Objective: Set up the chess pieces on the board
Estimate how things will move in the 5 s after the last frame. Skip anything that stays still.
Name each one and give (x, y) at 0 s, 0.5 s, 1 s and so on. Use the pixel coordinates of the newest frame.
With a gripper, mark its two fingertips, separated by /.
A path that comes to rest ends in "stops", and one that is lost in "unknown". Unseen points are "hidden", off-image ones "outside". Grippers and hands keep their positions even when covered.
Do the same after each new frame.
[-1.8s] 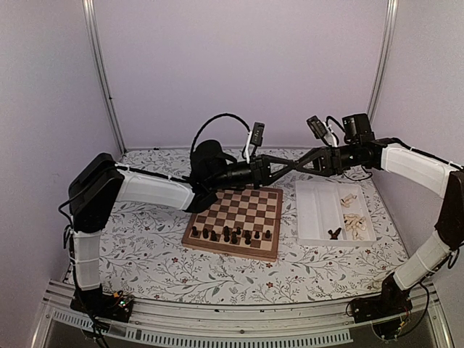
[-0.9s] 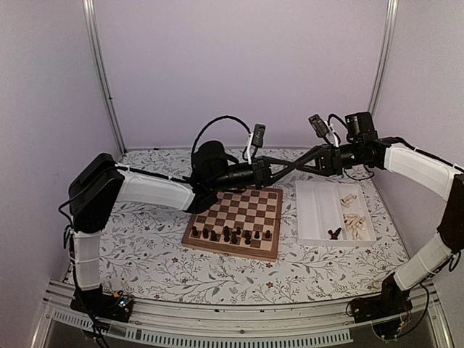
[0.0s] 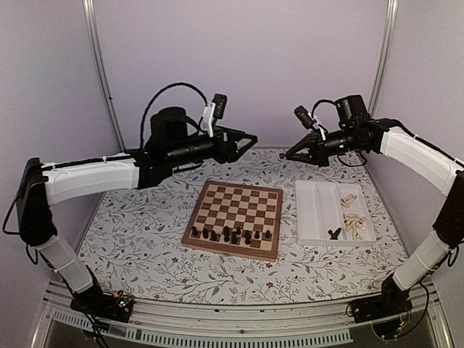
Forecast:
dark chess pawn: (283, 155) (248, 188) (249, 198) (250, 208) (251, 212) (251, 212) (251, 212) (242, 210) (227, 216) (219, 225) (217, 228)
robot's left gripper: (244, 136)/(256, 140) (166, 131)/(192, 139) (168, 132)/(193, 140) (187, 142)/(205, 149) (241, 190)/(252, 198) (246, 204)/(255, 211) (250, 207)/(257, 211) (248, 210)/(250, 211) (223, 213)/(225, 214) (220, 221)/(222, 222) (219, 223)/(221, 225)
robot's right gripper: (287, 157)/(287, 156) (253, 188)/(254, 186) (253, 214)/(254, 210) (259, 212)/(262, 202) (317, 189)/(323, 181) (312, 194)/(317, 186) (312, 195)/(316, 187) (312, 196)/(316, 188) (311, 198)/(315, 190) stops

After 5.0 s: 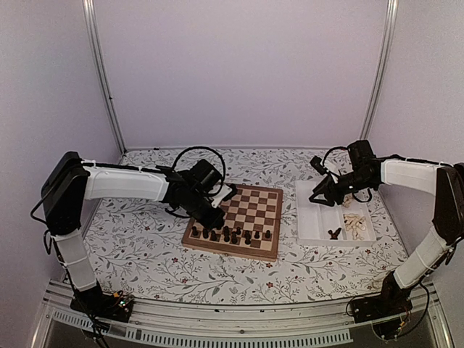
tall dark chess piece: (337, 232) (337, 232) (337, 232) (337, 232) (337, 232) (337, 233) (337, 233) (336, 222) (306, 212) (292, 207) (287, 208)
dark chess pawn: (333, 237) (333, 237) (333, 237) (333, 237) (333, 237) (331, 238) (329, 237) (327, 230) stops
robot's left gripper: (219, 223)/(221, 225) (218, 225)/(221, 227) (214, 217)/(223, 224) (220, 162)/(231, 170) (208, 165)/(220, 173) (210, 165)/(221, 173) (214, 167)/(224, 175) (235, 177)/(243, 182) (272, 200)/(280, 204) (283, 205)/(289, 205) (287, 209)/(289, 209)
robot's right gripper: (310, 200)/(314, 192) (310, 199)/(314, 192) (310, 196)/(314, 189) (321, 210)/(324, 202) (335, 230)/(336, 221) (339, 238)/(338, 229) (340, 236)/(339, 232) (339, 223)/(338, 220) (309, 211)/(309, 207) (290, 209)/(290, 205) (290, 213)/(289, 206)

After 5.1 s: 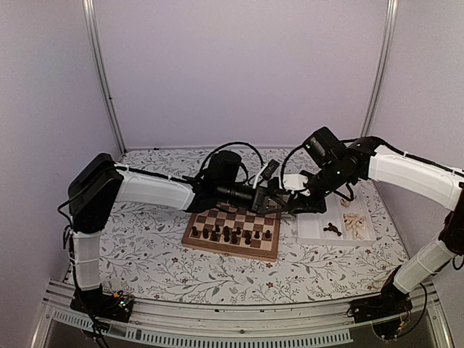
tall dark chess piece: (286, 208) (278, 190) (278, 181) (277, 181) (276, 181) (262, 196) (258, 235) (257, 239) stops
robot's left gripper: (287, 208)/(289, 209) (273, 191)/(276, 193) (273, 183)/(275, 185) (273, 182)/(276, 184) (270, 182)/(277, 189) (214, 124)/(228, 131) (177, 147)/(190, 150) (178, 145)/(191, 149) (179, 146)/(191, 149) (179, 146)/(192, 150) (192, 154)/(202, 158)
robot's right gripper: (289, 213)/(289, 204) (303, 157)/(306, 147) (288, 173)/(286, 174) (280, 179)/(278, 180) (279, 178)/(278, 179) (264, 194)/(265, 192) (258, 235)/(258, 231) (258, 239)/(258, 235) (256, 241)/(256, 237) (257, 245)/(257, 235) (306, 198)/(310, 190)

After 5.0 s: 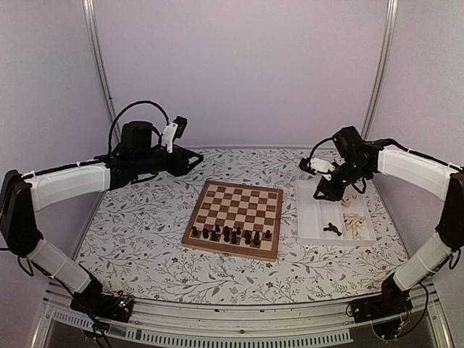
dark chess pawn: (327, 229) (327, 229) (327, 229) (327, 225) (321, 207) (312, 205) (309, 201) (310, 199) (309, 200) (231, 184) (197, 220)
dark chess pawn: (331, 226) (331, 226) (331, 226) (330, 220) (324, 200) (316, 198) (314, 194) (313, 191) (314, 192) (316, 193) (316, 199)
dark chess pawn: (337, 232) (337, 232) (337, 232) (335, 227) (330, 209) (321, 207) (319, 204) (318, 202) (319, 202) (321, 204) (320, 209)
robot's left gripper: (194, 155)/(203, 159) (211, 162)/(218, 167) (212, 164)/(220, 169) (218, 164)/(226, 170) (268, 182)/(275, 185) (304, 196)/(311, 198) (301, 208)/(307, 210) (307, 200)/(310, 202) (305, 202)/(306, 202) (225, 185)/(227, 185) (193, 223)/(195, 224)
robot's right gripper: (314, 198)/(317, 190) (337, 221)/(340, 215) (335, 230)/(338, 224) (335, 234)/(337, 231) (326, 205)/(327, 202) (317, 207)/(318, 204) (315, 201)/(316, 198) (315, 200)/(316, 197) (316, 201)/(317, 198) (318, 201)/(319, 198) (317, 207)/(319, 204)

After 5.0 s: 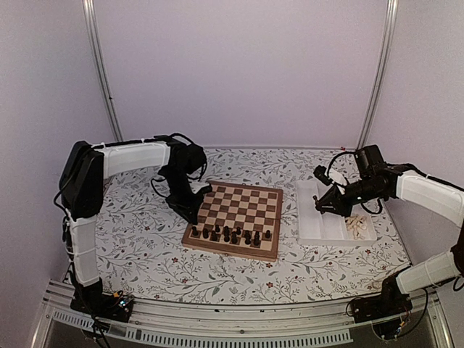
dark chess pawn: (316, 199) (316, 199) (315, 199) (315, 200) (315, 200) (312, 199) (285, 195) stops
dark chess pawn: (320, 210) (320, 210) (320, 210) (320, 210) (320, 210) (317, 208) (291, 205) (288, 203) stops
robot's left gripper: (193, 223)/(195, 224) (193, 223)/(195, 224) (195, 224)/(197, 225) (195, 224)/(198, 225) (193, 225)/(199, 228) (201, 191)/(211, 196) (248, 172)/(258, 175) (271, 184)/(279, 185) (276, 187)/(282, 188) (279, 190)/(281, 190) (280, 189)/(281, 189)
robot's right gripper: (317, 207)/(319, 204) (317, 207)/(319, 204) (317, 207)/(318, 204) (317, 208)/(318, 205) (317, 208)/(318, 205) (313, 207)/(314, 204) (287, 203)/(287, 199) (283, 204)/(283, 201) (281, 201)/(282, 197) (282, 201)/(282, 196) (285, 206)/(287, 197)

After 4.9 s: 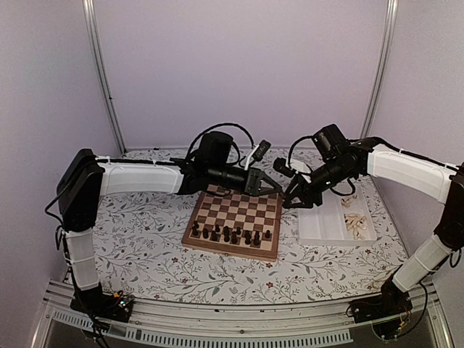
dark chess pawn: (282, 194) (283, 191) (244, 189) (227, 201) (209, 214) (207, 224) stops
dark chess pawn: (287, 204) (288, 200) (306, 204) (306, 203) (305, 202) (305, 202) (305, 202) (305, 202) (298, 199) (281, 193) (276, 191)
robot's left gripper: (279, 190)/(280, 190) (280, 186)/(281, 186) (245, 181)/(247, 182) (217, 210)/(219, 212) (207, 210)/(209, 212) (207, 220)/(209, 221) (208, 222)/(210, 224) (205, 223)/(209, 226) (209, 199)/(217, 204) (250, 175)/(258, 177) (269, 191)/(276, 192)
robot's right gripper: (284, 206)/(285, 197) (286, 202)/(287, 198) (304, 211)/(305, 209) (305, 208)/(305, 205) (305, 209)/(306, 206) (305, 209)/(306, 207) (305, 209)/(306, 207) (305, 209)/(306, 207) (303, 208)/(304, 205) (280, 197)/(280, 193) (275, 199)/(275, 196)

